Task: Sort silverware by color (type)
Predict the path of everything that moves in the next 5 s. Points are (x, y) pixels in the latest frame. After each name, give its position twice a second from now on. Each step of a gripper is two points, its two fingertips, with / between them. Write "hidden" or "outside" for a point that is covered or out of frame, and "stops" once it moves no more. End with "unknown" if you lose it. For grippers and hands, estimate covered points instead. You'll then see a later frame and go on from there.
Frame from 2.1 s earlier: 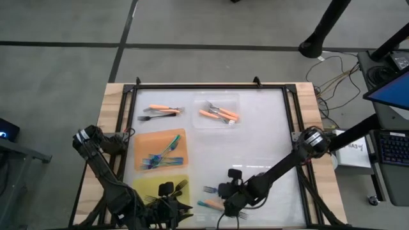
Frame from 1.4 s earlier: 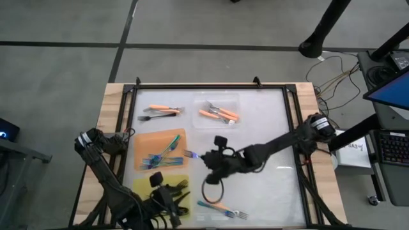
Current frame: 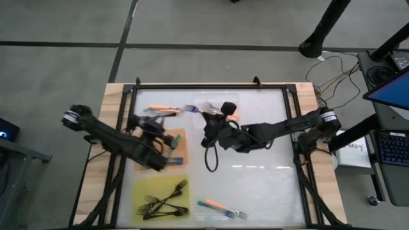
iridescent fork: (204, 112) (197, 114) (193, 114) (189, 114) (188, 114) (187, 115) (185, 117) (181, 125) (177, 133) (173, 139) hidden
robot's left gripper: (161, 115)/(165, 117) (171, 122)/(173, 124) (169, 114)/(171, 116) (175, 112)/(177, 115) (176, 108)/(178, 111) (177, 109)/(178, 109) (176, 108)/(176, 108) (161, 110)/(161, 110) (163, 125)/(163, 125) (170, 133)/(170, 133) (173, 130)/(173, 130)
robot's right gripper: (204, 113)/(204, 113) (197, 114)/(197, 114) (190, 114)/(191, 114) (188, 113)/(188, 113) (187, 113)/(188, 113) (186, 115)/(187, 115) (186, 118)/(188, 115) (196, 119)/(199, 114) (199, 121)/(202, 115) stops

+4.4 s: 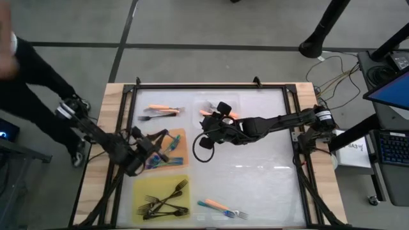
robot's left gripper: (166, 130)/(166, 130) (172, 133)/(172, 133) (187, 131)/(187, 131) (168, 135)/(168, 135) (159, 147)/(159, 147) (168, 141)/(168, 142) (165, 142)/(167, 146) (189, 160)/(189, 165) (195, 190)/(195, 195) (201, 211)/(201, 217) (200, 214)/(201, 221)
robot's right gripper: (201, 121)/(204, 116) (201, 121)/(204, 115) (199, 119)/(202, 113) (199, 119)/(202, 114) (200, 119)/(203, 114) (201, 119)/(204, 114) (211, 122)/(213, 117) (222, 162)/(222, 157) (230, 188)/(230, 182) (227, 197)/(228, 192) (227, 203)/(227, 197)

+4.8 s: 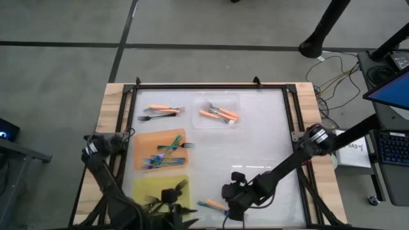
orange-handled fork: (226, 209) (226, 209) (226, 209) (226, 202) (221, 148) (219, 125) (215, 119) stops
robot's left gripper: (198, 210)/(199, 217) (197, 214)/(198, 220) (195, 214)/(197, 220) (192, 204)/(194, 210) (191, 196)/(194, 202) (192, 194)/(195, 199) (191, 193)/(194, 199) (190, 196)/(193, 202) (189, 200)/(192, 206) (188, 204)/(191, 210) (187, 205)/(190, 210)
robot's right gripper: (227, 201)/(227, 195) (227, 210)/(227, 204) (226, 209)/(226, 203) (226, 199)/(226, 198) (220, 150)/(220, 149) (217, 113)/(217, 112) (218, 124)/(219, 119) (222, 174)/(222, 169) (221, 209)/(220, 204) (219, 214)/(218, 208) (219, 206)/(219, 206)

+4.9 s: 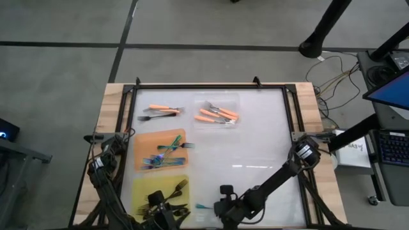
iridescent fork: (215, 208) (214, 177) (213, 146) (210, 127) (205, 115) (199, 103) (195, 103) (187, 102) (180, 102) (178, 105) (176, 104)
robot's left gripper: (187, 205)/(190, 210) (187, 198)/(190, 204) (192, 180)/(196, 185) (172, 146)/(176, 149) (173, 136)/(176, 138) (164, 115)/(167, 117) (164, 110)/(166, 114) (161, 106)/(162, 109) (162, 99)/(164, 101) (164, 96)/(166, 98) (167, 97)/(167, 97)
robot's right gripper: (219, 209)/(218, 206) (215, 191)/(215, 190) (214, 143)/(214, 143) (216, 129)/(216, 129) (199, 124)/(199, 124) (202, 105)/(202, 105) (200, 105)/(200, 105) (192, 103)/(192, 103) (183, 102)/(183, 102) (180, 106)/(180, 106) (180, 104)/(180, 104)

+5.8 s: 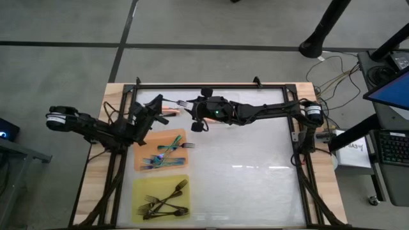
iridescent fork: (174, 102) (166, 123) (164, 139) (164, 148) stops
robot's left gripper: (162, 95)/(162, 95) (159, 115)/(159, 115) (158, 131)/(158, 131) (157, 131)/(159, 132) (154, 124)/(158, 127) (147, 112)/(151, 113) (155, 103)/(158, 105) (178, 105)/(181, 108) (169, 114)/(170, 117) (167, 116)/(168, 119) (171, 114)/(172, 117)
robot's right gripper: (185, 108)/(187, 102) (194, 111)/(196, 105) (195, 112)/(197, 106) (196, 113)/(198, 107) (196, 112)/(198, 107) (204, 103)/(206, 98) (212, 88)/(215, 84) (216, 93)/(219, 88) (216, 97)/(219, 92) stops

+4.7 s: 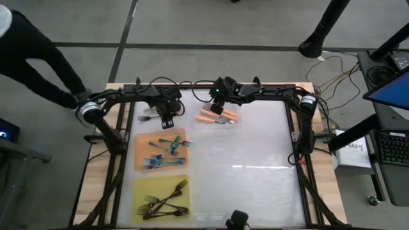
robot's left gripper: (168, 116)/(169, 119) (172, 112)/(173, 115) (173, 110)/(174, 113) (173, 111)/(173, 113) (174, 110)/(174, 110) (173, 105)/(173, 105) (171, 111)/(172, 114) (170, 109)/(172, 114) (171, 109)/(172, 110) stops

